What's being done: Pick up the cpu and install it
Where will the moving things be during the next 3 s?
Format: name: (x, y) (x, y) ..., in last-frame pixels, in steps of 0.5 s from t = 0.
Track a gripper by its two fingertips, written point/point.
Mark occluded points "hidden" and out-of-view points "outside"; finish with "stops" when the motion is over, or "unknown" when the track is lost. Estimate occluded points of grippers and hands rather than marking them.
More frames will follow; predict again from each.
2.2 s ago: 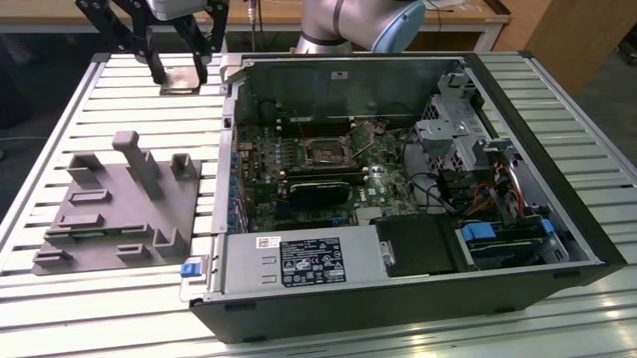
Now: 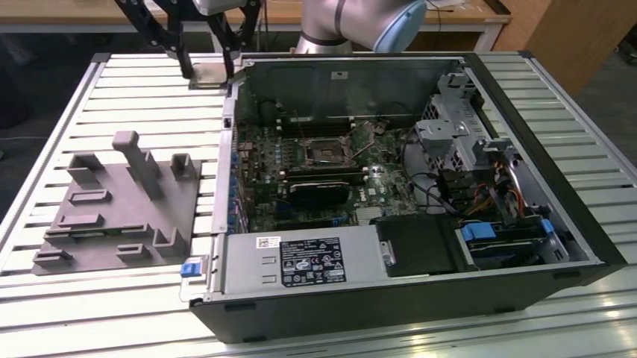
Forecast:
square silver CPU chip: (208, 76) (214, 74) (220, 73) (225, 72) (230, 71) (235, 67) (238, 66)
gripper: (231, 84)/(196, 84) (237, 83)/(201, 83) (242, 82)/(207, 82) (247, 80)/(212, 81) (252, 79)/(217, 79) (256, 75)/(222, 76) (259, 72)/(226, 72)

